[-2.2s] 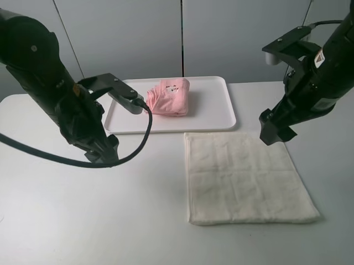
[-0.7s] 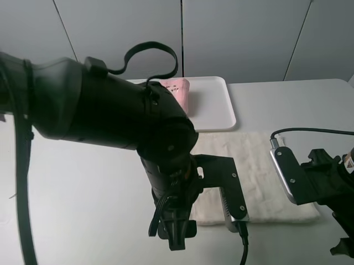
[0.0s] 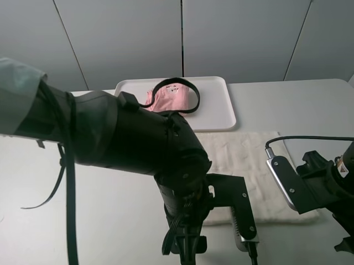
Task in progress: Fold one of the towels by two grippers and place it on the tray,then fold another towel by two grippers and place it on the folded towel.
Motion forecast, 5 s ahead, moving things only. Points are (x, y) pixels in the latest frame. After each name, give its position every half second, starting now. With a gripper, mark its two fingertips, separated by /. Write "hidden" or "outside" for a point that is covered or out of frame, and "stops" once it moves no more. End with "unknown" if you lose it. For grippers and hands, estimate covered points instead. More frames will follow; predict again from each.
left gripper: (185, 224)/(200, 243) (194, 223)/(208, 246) (196, 220)/(206, 248) (196, 220)/(206, 247) (196, 220)/(205, 244) (197, 220)/(204, 236) (198, 220)/(202, 227) (199, 220)/(202, 223) (199, 220)/(202, 223) (199, 219)/(202, 222) (200, 213)/(203, 216)
right gripper: (321, 213)/(335, 248) (318, 213)/(332, 249) (314, 211)/(329, 246) (316, 217)/(330, 254) (317, 222)/(330, 259) (314, 221)/(326, 259) (311, 221)/(323, 259) (305, 218)/(316, 251) (301, 217)/(303, 222) (299, 216)/(300, 220) (299, 216)/(301, 220)

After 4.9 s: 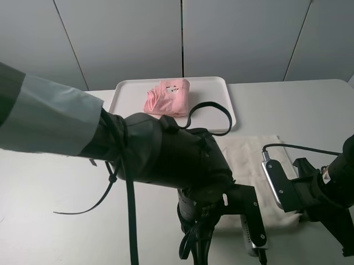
cream towel: (247, 183) (249, 184) (251, 186) (252, 181) (249, 174) (247, 169) (243, 166) (240, 161) stops
left gripper: (200, 214)/(203, 218) (199, 204)/(203, 207) (199, 194)/(203, 197) (198, 177)/(201, 181) (195, 165)/(198, 167) (192, 154)/(195, 157) (190, 147)/(193, 149) (188, 140)/(191, 142) (173, 142)/(202, 143) (157, 134)/(190, 142) (153, 137)/(185, 146)
right gripper: (299, 216)/(300, 220) (300, 214)/(301, 219) (301, 211)/(303, 218) (300, 195)/(300, 204) (297, 178)/(297, 186) (295, 167)/(295, 172) (284, 155)/(286, 159) (268, 150)/(270, 154) (260, 149)/(282, 146) (276, 151)/(313, 144) (283, 153)/(326, 147)

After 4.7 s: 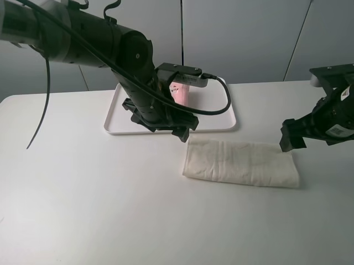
left gripper: (150, 130)/(184, 141) (154, 142)/(186, 150) (157, 152)/(188, 159) (158, 157)/(189, 162) (159, 158)/(190, 162) (159, 158)/(190, 162) (159, 158)/(189, 163) (158, 158)/(189, 163) stops
right gripper: (284, 151)/(326, 144) (282, 155)/(325, 149) (281, 158)/(324, 153) (281, 158)/(324, 153) (279, 162)/(322, 156) (276, 166)/(316, 162) (277, 166)/(313, 165) (275, 167)/(307, 166) (275, 168)/(295, 165) (279, 167)/(283, 165) (279, 167)/(284, 164)

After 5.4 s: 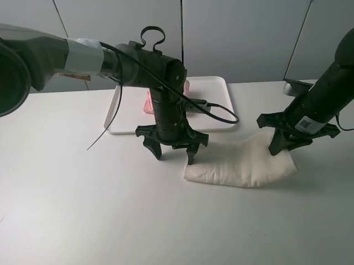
cream towel: (241, 161) (228, 159) (219, 156) (214, 156) stops
left gripper: (159, 160)/(190, 165) (158, 160)/(189, 165) (158, 160)/(189, 165) (157, 160)/(189, 165) (157, 160)/(188, 165) (157, 160)/(188, 166) (155, 145)/(186, 151) (153, 128)/(184, 135) (151, 112)/(182, 118) stops
right gripper: (272, 155)/(275, 152) (248, 147)/(252, 146) (232, 139)/(236, 138) (222, 138)/(226, 139) (216, 142)/(221, 144) (211, 145)/(215, 148) (214, 144)/(224, 148) (219, 143)/(235, 147) (224, 142)/(245, 146) (221, 151)/(241, 155) (223, 155)/(233, 155)

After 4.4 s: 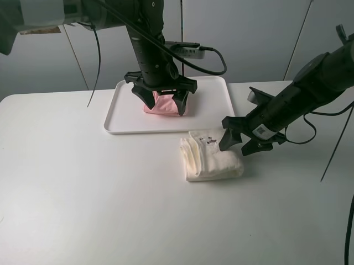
cream towel: (211, 156) (212, 157) (210, 155) (198, 141) (159, 119) (142, 98) (154, 85) (164, 79) (165, 90) stops
left gripper: (152, 109)/(181, 115) (152, 109)/(182, 116) (150, 105)/(180, 112) (139, 80)/(169, 86) (126, 59)/(156, 62) (120, 51)/(148, 52) (118, 50)/(146, 50) (117, 49)/(144, 50) (117, 49)/(144, 50) (114, 46)/(142, 46) (90, 18)/(120, 19)
right gripper: (221, 150)/(243, 155) (222, 154)/(236, 155) (221, 154)/(226, 152) (206, 135)/(211, 136) (165, 107)/(169, 109) (148, 86)/(152, 89) (160, 76)/(164, 78) (170, 73)/(174, 74) (173, 84)/(180, 86) (173, 75)/(202, 82) (204, 56)/(238, 50)

